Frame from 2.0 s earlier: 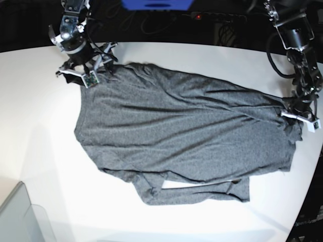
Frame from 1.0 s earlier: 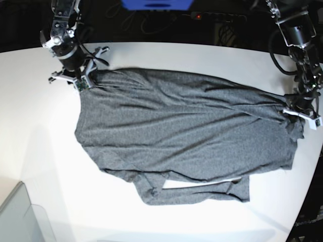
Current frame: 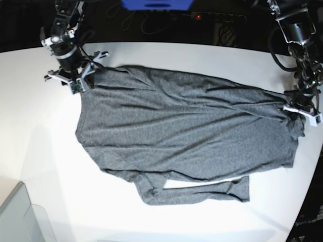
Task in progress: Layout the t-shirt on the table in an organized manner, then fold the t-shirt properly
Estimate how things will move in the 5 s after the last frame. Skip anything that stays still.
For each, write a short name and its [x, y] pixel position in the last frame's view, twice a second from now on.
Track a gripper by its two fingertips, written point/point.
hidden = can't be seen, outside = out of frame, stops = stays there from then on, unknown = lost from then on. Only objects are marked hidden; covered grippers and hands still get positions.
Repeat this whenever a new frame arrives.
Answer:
grey long-sleeved t-shirt: [180, 129] [182, 128] [180, 122] [179, 117] [179, 114] stops
robot's left gripper: [292, 114]/[291, 115] [294, 108]/[292, 109] [293, 105]/[291, 105] [290, 101]/[288, 101] [308, 93]/[297, 98] [315, 92]/[305, 99] [308, 137]/[299, 145] [288, 150]/[278, 157] [296, 149]/[286, 156] [293, 143]/[283, 150] [283, 151]/[283, 151]
robot's right gripper: [91, 87]/[83, 90] [97, 84]/[89, 86] [78, 73]/[70, 75] [72, 74]/[63, 76] [72, 91]/[63, 93] [74, 109]/[65, 111] [96, 141]/[77, 148] [100, 139]/[82, 145] [98, 139]/[80, 145] [95, 139]/[78, 146] [114, 145]/[97, 151]

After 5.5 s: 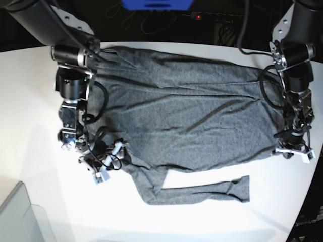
grey long-sleeved t-shirt: [181, 114] [181, 114] [182, 114] [184, 110] [186, 106] [187, 103] [183, 97] [179, 95] stops
robot's left gripper: [286, 158]/[285, 158] [286, 158]/[285, 159] [285, 149]/[284, 150] [290, 162]/[289, 162] [290, 163]/[289, 164] [304, 152]/[303, 152] [307, 128]/[307, 128] [306, 117]/[305, 117] [303, 103]/[300, 104] [306, 100]/[298, 105] [308, 98]/[296, 106]
robot's right gripper: [128, 161]/[113, 166] [127, 160]/[112, 163] [120, 161]/[119, 161] [109, 166]/[108, 167] [110, 147]/[108, 148] [109, 122]/[108, 123] [107, 95]/[105, 96] [111, 75]/[110, 76] [111, 72]/[110, 73] [115, 77]/[99, 87] [158, 135]/[142, 151]

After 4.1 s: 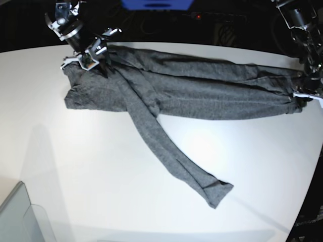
grey long-sleeved t-shirt: [178, 94] [178, 94] [178, 94] [178, 94] [178, 94] [179, 93] [181, 89] stops
robot's left gripper: [305, 101]/[299, 105] [306, 100]/[298, 106] [308, 98]/[296, 106] [308, 98]/[296, 106] [308, 98]/[296, 106] [308, 98]/[296, 106] [308, 99]/[296, 107] [308, 99]/[296, 108] [312, 108]/[299, 116] [296, 152]/[277, 156] [194, 152]/[175, 143]
robot's right gripper: [113, 71]/[108, 74] [121, 90]/[103, 101] [165, 139]/[150, 154] [171, 144]/[157, 157] [176, 137]/[165, 146] [172, 146]/[171, 147] [232, 90]/[231, 91] [233, 77]/[233, 79] [230, 82]/[217, 102] [182, 87]/[166, 104] [120, 95]/[101, 106]

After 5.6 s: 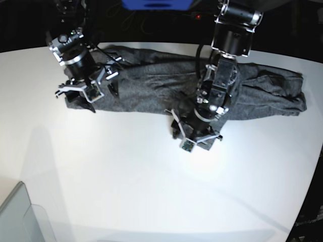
grey long-sleeved t-shirt: [182, 88] [182, 87] [182, 85] [182, 85] [182, 85] [182, 85] [182, 85] [182, 86] [183, 86] [179, 86] [171, 86]
robot's left gripper: [188, 138]/[176, 131] [212, 141]/[211, 141] [287, 134]/[286, 135] [313, 108]/[312, 108] [314, 95]/[305, 102] [307, 93]/[294, 101] [310, 96]/[289, 106] [302, 99]/[282, 108] [290, 104]/[283, 107] [291, 108]/[288, 109] [293, 137]/[289, 138]
robot's right gripper: [116, 98]/[97, 108] [117, 101]/[97, 111] [123, 99]/[103, 110] [123, 98]/[103, 110] [123, 96]/[103, 107] [123, 96]/[103, 107] [122, 96]/[103, 107] [122, 97]/[103, 108] [122, 97]/[103, 109] [122, 101]/[102, 112] [121, 101]/[101, 112]

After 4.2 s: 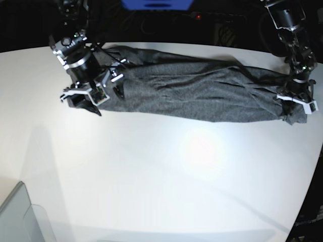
grey long-sleeved t-shirt: [183, 86] [175, 86] [168, 86] [164, 86] [165, 87] [163, 85] stops
robot's left gripper: [290, 104]/[283, 107] [292, 112]/[289, 113] [264, 136]/[260, 136] [206, 123]/[202, 121] [191, 110]/[187, 108] [181, 101]/[174, 95] [177, 103]/[170, 96] [172, 110]/[166, 103] [178, 119]/[158, 99] [183, 119]/[157, 100] [241, 125]/[230, 124]
robot's right gripper: [122, 100]/[103, 111] [121, 101]/[101, 112] [121, 101]/[101, 112] [120, 102]/[101, 113] [116, 102]/[96, 113] [116, 103]/[96, 113] [116, 102]/[96, 113] [116, 102]/[96, 113] [108, 106]/[88, 116] stops

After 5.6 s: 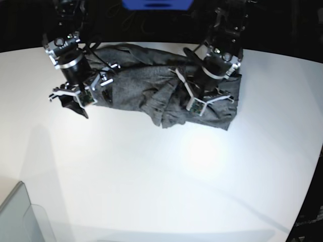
robot's left gripper: [188, 105]/[183, 102] [157, 85]/[153, 79] [203, 140]/[196, 138] [160, 108]/[155, 104] [168, 101]/[163, 97] [179, 121]/[164, 111] [244, 117]/[227, 112] [262, 104]/[247, 101] [281, 96]/[265, 95] [289, 90]/[274, 91] [289, 89]/[274, 91]
robot's right gripper: [110, 105]/[89, 114] [98, 101]/[78, 109] [96, 97]/[76, 104] [95, 97]/[75, 104] [98, 98]/[77, 105] [96, 85]/[72, 91] [100, 72]/[78, 76] [105, 80]/[84, 83] [102, 94]/[94, 96] [85, 97]/[83, 98] [104, 108]/[102, 109]

